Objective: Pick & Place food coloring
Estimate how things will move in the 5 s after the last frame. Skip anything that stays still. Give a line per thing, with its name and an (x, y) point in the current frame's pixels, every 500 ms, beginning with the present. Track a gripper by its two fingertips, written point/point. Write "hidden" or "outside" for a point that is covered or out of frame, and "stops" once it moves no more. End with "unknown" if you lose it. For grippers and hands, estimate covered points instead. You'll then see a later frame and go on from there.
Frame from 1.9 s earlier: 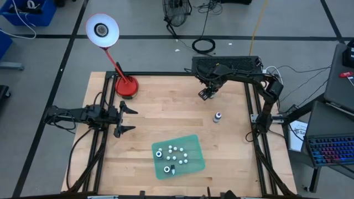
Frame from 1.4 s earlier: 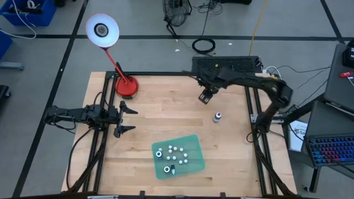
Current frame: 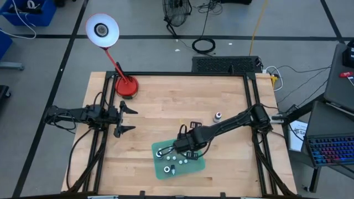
blue food coloring bottle: (217, 117) (217, 117) (217, 117) hidden hidden hidden hidden hidden (183, 139) hidden hidden
robot's right gripper: (191, 142)/(191, 137) (190, 142)/(191, 136) (190, 142)/(194, 132) (211, 119)/(219, 112) (217, 114)/(224, 109) (215, 118)/(222, 113) (214, 117)/(219, 113) (212, 117)/(215, 113) (187, 137)/(187, 131) (192, 155)/(192, 149) (195, 156)/(195, 151)

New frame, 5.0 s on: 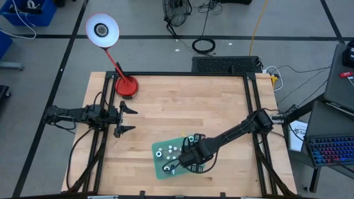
robot's right gripper: (195, 156)/(195, 151) (194, 158)/(196, 148) (205, 149)/(206, 139) (223, 138)/(224, 127) (222, 135)/(220, 125) (224, 131)/(221, 121) stops

